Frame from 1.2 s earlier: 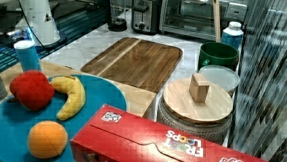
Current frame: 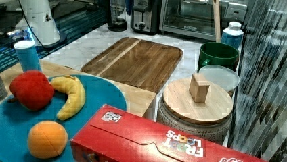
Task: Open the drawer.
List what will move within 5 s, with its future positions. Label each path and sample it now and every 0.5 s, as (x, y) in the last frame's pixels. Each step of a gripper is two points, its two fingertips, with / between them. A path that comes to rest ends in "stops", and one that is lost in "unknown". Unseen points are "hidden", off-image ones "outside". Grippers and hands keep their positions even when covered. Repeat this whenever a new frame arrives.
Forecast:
wooden drawer with black handle: hidden hidden hidden hidden hidden hidden hidden hidden hidden (87, 100) (98, 86)
black robot gripper: (108, 18)/(129, 14) (101, 33)/(122, 27) (94, 48)/(115, 40) (92, 59)/(112, 50) (93, 67)/(113, 58) (95, 75)/(114, 66) (95, 79)/(114, 72) (95, 82)/(114, 77) (98, 80)/(119, 76) (102, 78)/(124, 73) (115, 65)/(133, 61)

